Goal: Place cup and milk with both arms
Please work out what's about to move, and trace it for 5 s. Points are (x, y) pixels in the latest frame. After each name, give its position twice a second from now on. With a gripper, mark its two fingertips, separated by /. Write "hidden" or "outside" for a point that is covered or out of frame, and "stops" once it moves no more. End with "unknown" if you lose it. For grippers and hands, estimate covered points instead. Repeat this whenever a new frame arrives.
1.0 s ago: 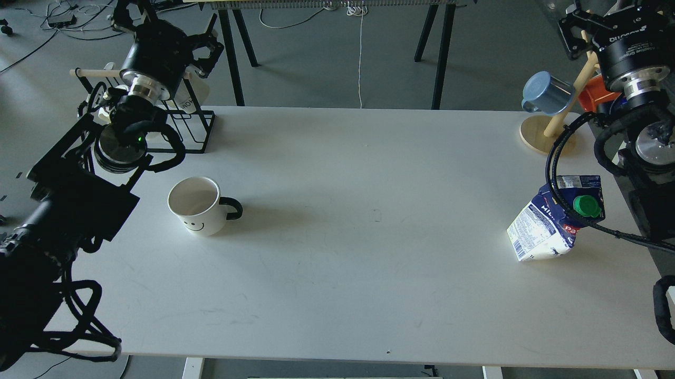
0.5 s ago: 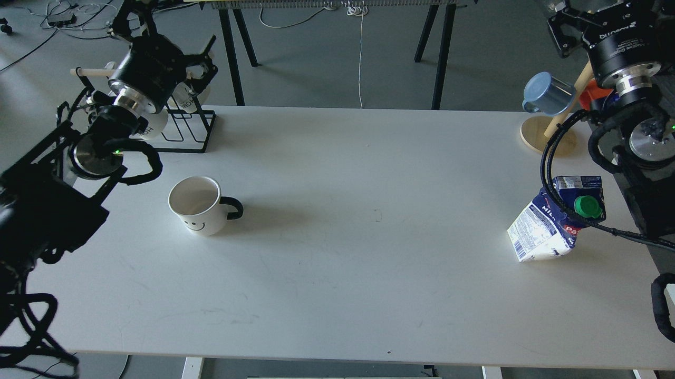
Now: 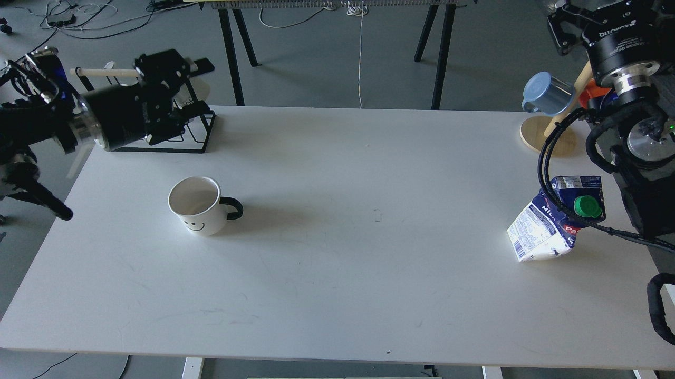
white smiley mug with black handle: (200, 206) (200, 206) (200, 206) (232, 209) (313, 216) (395, 222) (395, 236) (383, 239) stops
robot's left gripper: (210, 88)/(203, 122) (183, 156)/(149, 150) (184, 193)/(157, 186) (187, 203)/(185, 202) (251, 168)/(250, 168) (390, 204)/(388, 203) (373, 226)/(363, 215) (370, 168)/(343, 154) (316, 31)/(312, 78) outside/(237, 21) outside/(234, 36)
robot's right gripper: outside outside outside outside outside outside outside outside outside/(657, 24) outside/(670, 205) (617, 257)/(563, 262)

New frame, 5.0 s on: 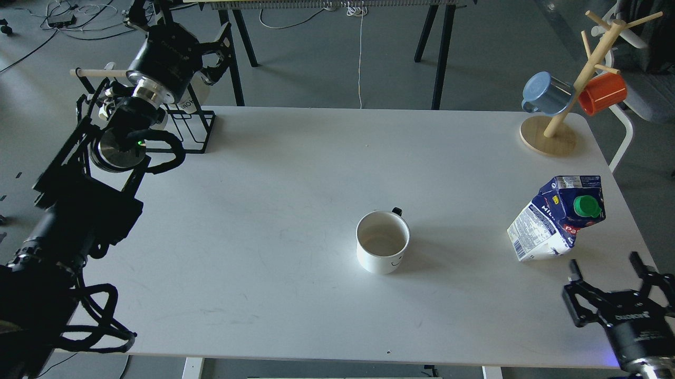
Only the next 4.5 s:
blue and white milk carton with green cap: (555, 218) (555, 218) (551, 215) (504, 219) (456, 222) (430, 225) stops
robot's left gripper: outside/(235, 36) outside/(225, 37) outside/(219, 35) outside/(222, 35) outside/(217, 39) (172, 0)/(217, 40) (166, 1)/(212, 41) outside/(206, 38) outside/(189, 28) (137, 4)/(190, 38)
robot's right gripper: (621, 258)/(567, 263) (580, 232)/(541, 236) (556, 216)/(551, 216) (483, 225)/(478, 226) (429, 224)/(424, 226) (435, 228)/(420, 232) (458, 230)/(412, 243) (517, 265)/(469, 280) (652, 144)/(586, 170) outside/(618, 14)

